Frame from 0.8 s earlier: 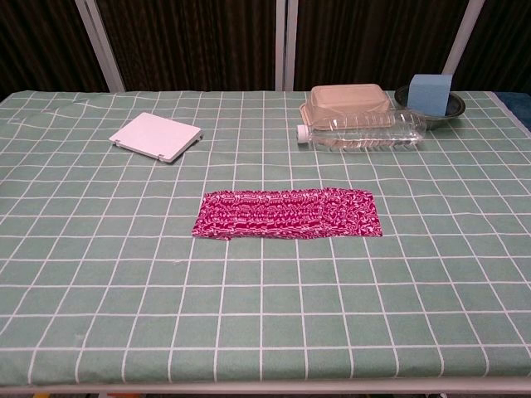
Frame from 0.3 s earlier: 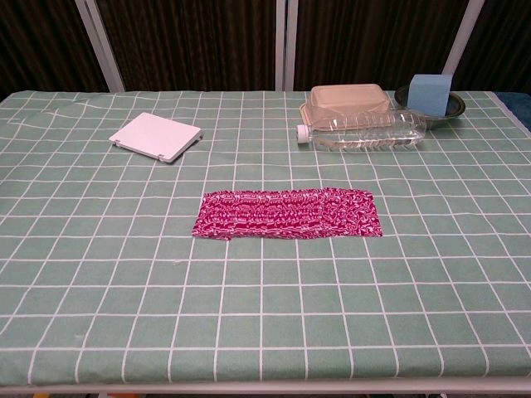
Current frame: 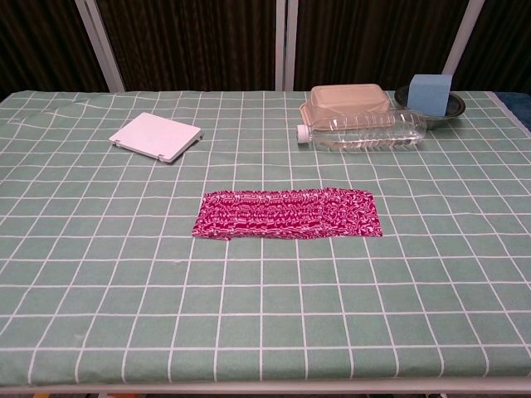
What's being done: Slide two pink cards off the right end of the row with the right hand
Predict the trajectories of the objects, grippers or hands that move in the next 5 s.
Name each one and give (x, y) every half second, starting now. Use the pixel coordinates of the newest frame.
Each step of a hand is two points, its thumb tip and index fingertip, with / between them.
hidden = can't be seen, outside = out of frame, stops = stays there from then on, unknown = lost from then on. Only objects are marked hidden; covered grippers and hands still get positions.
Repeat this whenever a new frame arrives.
pink patterned playing card: (360, 213) (360, 213) (360, 213) (360, 213) (360, 213) (360, 214) (376, 215) (413, 219) (457, 227) (461, 228) (465, 229)
right robot hand: outside outside outside (484, 249)/(409, 181) (435, 257)/(369, 201) (424, 258)/(360, 208) (441, 263)/(376, 212) (483, 271)/(413, 217) (524, 281)/(449, 222) (472, 259)/(404, 207) (423, 238)/(363, 192)

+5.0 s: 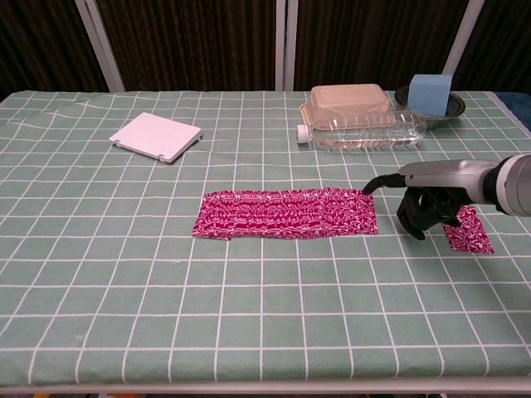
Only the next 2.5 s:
pink patterned playing card: (357, 211) (361, 220) (368, 233) (384, 265) (389, 285) (389, 285)
right robot hand: (423, 238)/(363, 192) (426, 249)/(364, 207) (435, 266)/(368, 226) (465, 302)/(383, 254) (480, 311)/(393, 263) outside

